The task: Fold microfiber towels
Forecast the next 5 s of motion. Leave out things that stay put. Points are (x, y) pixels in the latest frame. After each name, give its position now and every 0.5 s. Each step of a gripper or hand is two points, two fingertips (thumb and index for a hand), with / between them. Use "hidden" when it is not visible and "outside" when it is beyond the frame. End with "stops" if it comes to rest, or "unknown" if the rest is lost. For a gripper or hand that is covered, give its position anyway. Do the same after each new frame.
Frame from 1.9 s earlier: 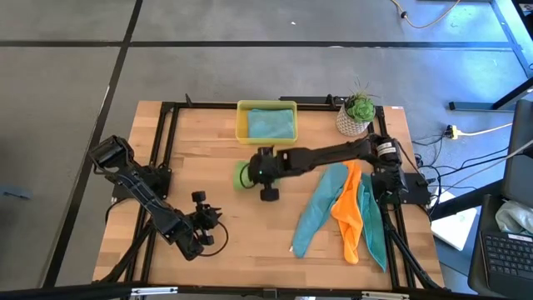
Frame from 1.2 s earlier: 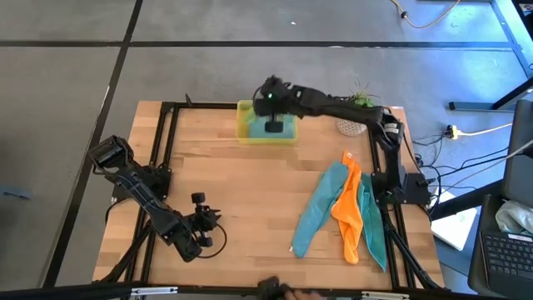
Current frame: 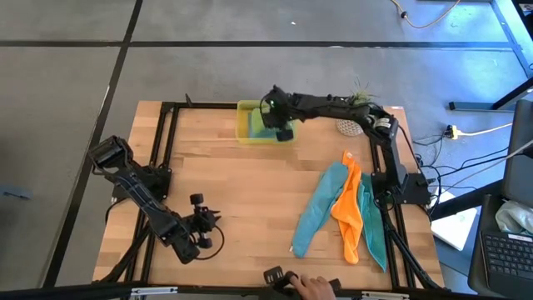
hand on the right: (291, 278)/(303, 276) (286, 283)/(294, 278) (281, 288)/(284, 280) (281, 291)/(283, 281) (284, 294)/(286, 282) (286, 296)/(290, 283) (286, 298)/(290, 289) (285, 298)/(289, 289) (291, 298)/(294, 285) (301, 296)/(304, 281) (309, 294)/(312, 279)
robot's right gripper: (272, 122)/(271, 119) (272, 132)/(271, 126) (261, 125)/(261, 119) (260, 129)/(260, 120) (271, 134)/(272, 125) (269, 137)/(269, 128) (268, 133)/(268, 133) (261, 131)/(261, 131) (269, 143)/(269, 135) (279, 132)/(280, 124) (291, 127)/(293, 121)

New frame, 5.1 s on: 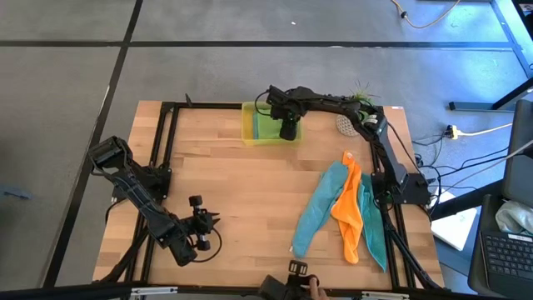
light blue towel with white tag: (319, 208) (319, 208) (319, 208) (319, 208) (319, 208) (319, 208) (319, 208) (319, 208) (319, 208) (317, 207) (303, 201)
robot's left gripper: (219, 214)/(220, 218) (219, 215)/(219, 219) (218, 216)/(219, 219) (218, 216)/(219, 219) (218, 216)/(219, 219) (219, 219)/(220, 223) (227, 229)/(227, 233) (250, 232)/(249, 237) (262, 215)/(262, 219) (245, 223)/(245, 227) (235, 219)/(236, 223)
robot's right gripper: (288, 126)/(290, 120) (275, 117)/(277, 111) (288, 119)/(291, 114) (277, 119)/(279, 114) (275, 127)/(277, 122) (291, 147)/(294, 141) (298, 185)/(300, 178) (305, 239)/(303, 231) (307, 259)/(305, 251) (304, 246)/(304, 243) (274, 234)/(274, 233)

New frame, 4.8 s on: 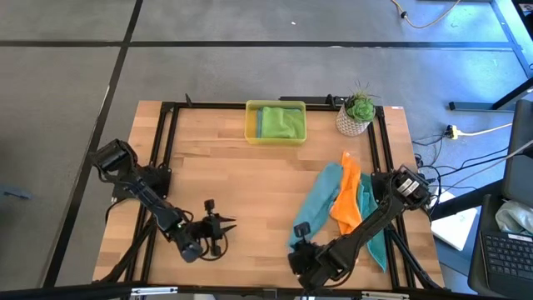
light blue towel with white tag: (316, 206) (289, 196) (283, 197) (281, 199) (281, 199) (281, 199) (281, 199) (281, 199) (281, 200) (281, 201) (286, 211)
robot's left gripper: (236, 221)/(236, 225) (238, 217)/(239, 221) (240, 215)/(241, 218) (237, 222)/(237, 225) (241, 225)/(240, 229) (236, 238)/(234, 241) (242, 230)/(239, 233) (241, 230)/(239, 233) (241, 227)/(239, 230) (243, 239)/(241, 242) (245, 236)/(244, 239)
robot's right gripper: (291, 246)/(291, 246) (253, 216)/(253, 216) (251, 211)/(250, 210) (266, 226)/(261, 209) (287, 212)/(288, 196) (302, 217)/(301, 202) (299, 221)/(299, 207) (298, 215)/(299, 206) (299, 210)/(299, 205) (298, 212)/(298, 212) (286, 206)/(286, 205)

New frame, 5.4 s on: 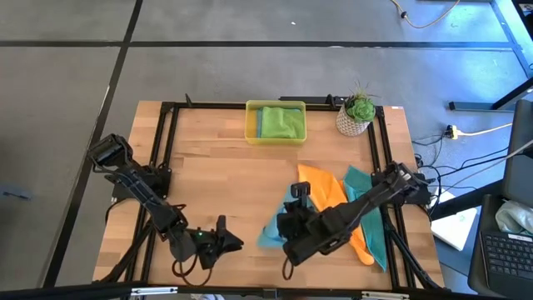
light blue towel with white tag: (286, 221) (272, 194) (273, 203) (274, 207) (274, 206) (273, 204) (272, 200) (272, 201) (266, 215) (264, 221) (264, 222)
robot's left gripper: (243, 244)/(242, 247) (234, 228)/(235, 231) (237, 248)/(236, 250) (250, 247)/(247, 249) (263, 227)/(261, 229) (256, 220)/(252, 223) (247, 215)/(244, 217) (236, 213)/(233, 215) (221, 239)/(219, 240) (222, 246)/(219, 248) (223, 250)/(217, 254)
robot's right gripper: (285, 203)/(285, 203) (265, 190)/(265, 190) (275, 209)/(275, 209) (275, 196)/(275, 196) (275, 196)/(275, 195) (281, 198)/(282, 197) (292, 196)/(292, 195) (288, 217)/(288, 217) (294, 238)/(294, 238) (291, 259)/(291, 258) (291, 258)/(291, 257)

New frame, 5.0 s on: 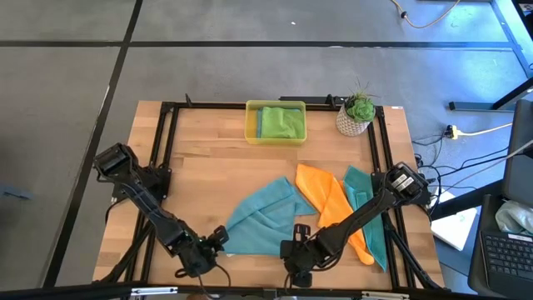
light blue towel with white tag: (264, 222) (264, 222) (264, 220) (265, 215) (266, 211) (258, 216) (249, 222) (241, 227) (245, 228) (250, 228) (253, 221)
robot's left gripper: (223, 250)/(217, 255) (228, 249)/(224, 256) (226, 245)/(223, 253) (225, 244)/(224, 247) (224, 214)/(224, 214) (216, 209)/(216, 209) (199, 222)/(199, 222) (198, 220)/(198, 220) (207, 224)/(207, 224) (197, 234)/(197, 234) (190, 243)/(190, 243)
robot's right gripper: (291, 258)/(291, 257) (291, 258)/(291, 257) (292, 257)/(292, 256) (292, 257)/(292, 256) (290, 228)/(290, 227) (284, 218)/(284, 217) (288, 215)/(288, 215) (281, 220)/(281, 219) (290, 197)/(290, 196) (299, 201)/(300, 200) (283, 223)/(283, 222)

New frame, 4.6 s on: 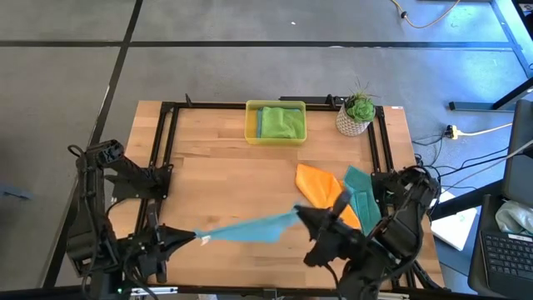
light blue towel with white tag: (251, 228) (253, 219) (256, 205) (253, 180) (248, 201) (245, 224) (244, 227) (246, 207) (248, 201) (252, 208) (253, 209)
robot's left gripper: (197, 234)/(197, 234) (188, 236)/(188, 236) (212, 188)/(212, 188) (211, 176)/(211, 176) (188, 226)/(188, 226) (166, 248)/(166, 248) (192, 212)/(192, 212) (192, 188)/(192, 188) (202, 196)/(202, 196) (224, 224)/(224, 224) (224, 228)/(224, 228)
robot's right gripper: (293, 209)/(293, 208) (285, 210)/(286, 209) (287, 155)/(287, 154) (293, 139)/(294, 138) (286, 200)/(286, 199) (275, 230)/(275, 229) (268, 171)/(268, 170) (258, 143)/(258, 142) (269, 156)/(269, 155) (291, 186)/(291, 186) (295, 191)/(295, 190)

